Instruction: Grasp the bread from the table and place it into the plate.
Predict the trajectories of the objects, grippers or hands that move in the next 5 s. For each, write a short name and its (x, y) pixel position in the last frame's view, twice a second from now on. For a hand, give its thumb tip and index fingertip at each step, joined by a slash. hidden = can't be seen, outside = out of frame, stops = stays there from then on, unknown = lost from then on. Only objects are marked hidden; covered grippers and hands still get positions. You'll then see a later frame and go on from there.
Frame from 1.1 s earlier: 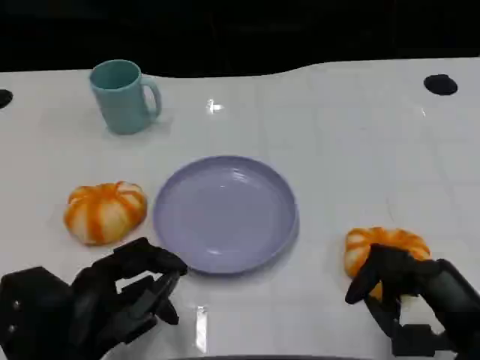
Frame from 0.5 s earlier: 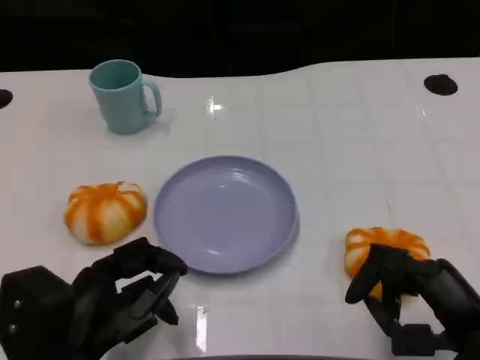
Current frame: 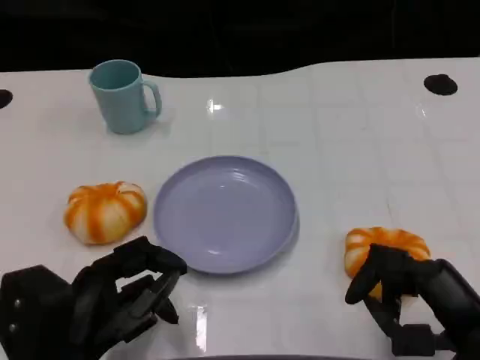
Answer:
orange-striped bread bun: (387, 263) (387, 263) (387, 263) (387, 263) (386, 263) (373, 249) (361, 232) (348, 216) (312, 189) (271, 179) (239, 196)
left black robot hand: (177, 273)/(185, 270) (177, 273)/(185, 270) (178, 272)/(186, 269) (178, 273)/(187, 270) (179, 274)/(187, 271) (181, 275)/(190, 273) (183, 276)/(192, 273) (185, 276)/(193, 274) (185, 276)/(194, 273) stops
right black robot hand: (365, 296)/(348, 301) (363, 304)/(338, 265) (383, 313)/(343, 235) (393, 309)/(349, 233) (394, 300)/(352, 235) (379, 278)/(344, 225) (361, 257)/(336, 213) (344, 245)/(325, 202) (306, 222)/(289, 177) (269, 212)/(247, 168) (241, 223)/(215, 178)

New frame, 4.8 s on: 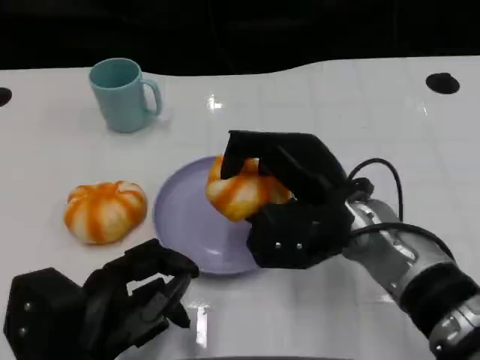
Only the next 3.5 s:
orange-striped bread bun: (249, 187) (225, 209) (220, 218) (215, 227) (211, 232) stops
right black robot hand: (247, 218)/(223, 177) (233, 232)/(203, 178) (260, 241)/(232, 193) (287, 250)/(261, 209) (316, 267)/(293, 239) (347, 297)/(329, 293) (362, 306)/(346, 312) (367, 304)/(351, 309)

